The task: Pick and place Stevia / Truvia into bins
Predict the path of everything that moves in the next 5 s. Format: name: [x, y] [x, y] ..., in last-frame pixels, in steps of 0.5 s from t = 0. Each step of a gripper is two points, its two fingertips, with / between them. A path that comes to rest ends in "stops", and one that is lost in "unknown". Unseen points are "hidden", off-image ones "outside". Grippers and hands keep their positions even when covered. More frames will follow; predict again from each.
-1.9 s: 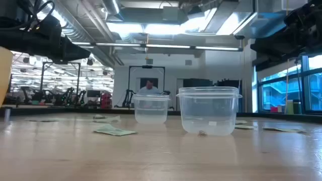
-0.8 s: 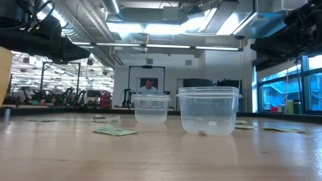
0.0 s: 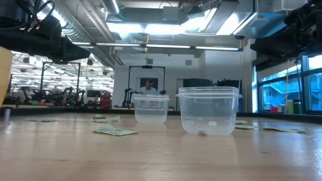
robot's right gripper: [255, 44]/[251, 47] [255, 44]/[251, 47] [255, 44]/[251, 47] [255, 44]/[251, 47] [255, 44]/[251, 47] [258, 43]/[253, 49] [252, 68]/[250, 74] [239, 89]/[240, 93] [233, 112]/[237, 113] [235, 119]/[239, 120] [237, 121]/[241, 122]

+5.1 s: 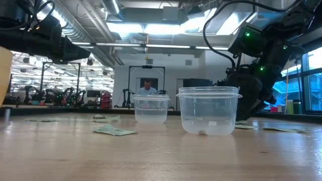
green sweetener packet: [235, 122] [235, 122] [236, 121] [240, 119] [218, 84] [211, 78] [214, 111] [214, 117] [213, 122] [212, 126] [212, 126]
robot's right gripper: [238, 121]/[242, 122] [237, 121]/[241, 122] [243, 126]/[245, 126] [241, 121]/[242, 121] [211, 58]/[211, 58] [213, 71]/[213, 71] [213, 97]/[213, 97] [213, 87]/[210, 92] [250, 68]/[246, 73] [269, 104]/[265, 105] [263, 118]/[260, 119]

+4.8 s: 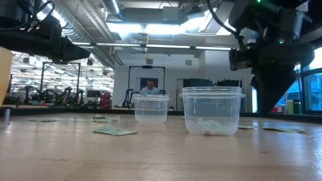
green sweetener packet: [284, 130] [284, 130] [283, 129] [276, 120] [237, 72] [210, 79] [215, 98] [216, 107] [216, 116] [215, 124] [215, 125]
robot's right gripper: [263, 115]/[261, 115] [262, 120]/[260, 121] [270, 134]/[268, 134] [267, 129]/[267, 129] [224, 73]/[224, 73] [195, 69]/[195, 69] [201, 93]/[200, 93] [201, 71]/[198, 77] [246, 81]/[243, 84] [255, 115]/[251, 115] [257, 131]/[252, 130]

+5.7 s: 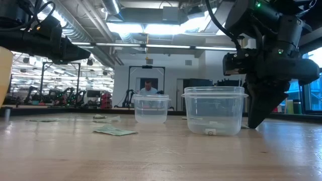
clear plastic tub: [215, 111] [215, 111] [215, 111] [215, 111] [215, 111] [225, 111] [235, 111] stops
green sweetener packet: [215, 128] [215, 128] [215, 128] [215, 128] [215, 128] [225, 128] [235, 129] stops
green sweetener packet: [215, 125] [215, 125] [215, 125] [215, 125] [215, 125] [225, 126] [235, 127] stops
green sweetener packet: [238, 126] [228, 93] [209, 56] [210, 88] [213, 94] [224, 108] [235, 123] stops
robot's right gripper: [257, 132]/[256, 132] [246, 95]/[246, 95] [225, 58]/[225, 58] [229, 90]/[229, 90] [232, 94]/[230, 95] [250, 70]/[245, 74] [321, 41]/[310, 50] outside outside outside outside

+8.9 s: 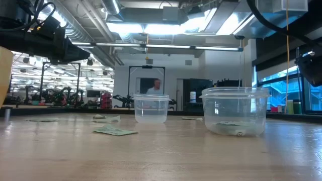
clear plastic tub: [235, 111] [235, 111] [235, 111] [234, 111] [232, 111] [230, 111] [225, 111] stops
green sweetener packet: [235, 129] [235, 129] [235, 129] [235, 129] [232, 129] [230, 129] [226, 129] stops
green sweetener packet: [235, 127] [235, 127] [235, 127] [234, 127] [232, 127] [229, 127] [225, 126] stops
green sweetener packet: [235, 123] [235, 123] [235, 123] [234, 123] [231, 123] [228, 123] [224, 123] stops
green sweetener packet: hidden hidden hidden [273, 74] [250, 85] [227, 96] [221, 101] [228, 113] stops
robot's right gripper: outside outside outside [315, 78]/[315, 78] [242, 54]/[242, 54] [237, 84]/[237, 84] [232, 88]/[232, 89] [229, 72]/[228, 78] [230, 62]/[229, 66] [213, 71]/[214, 74] [206, 69]/[208, 72]

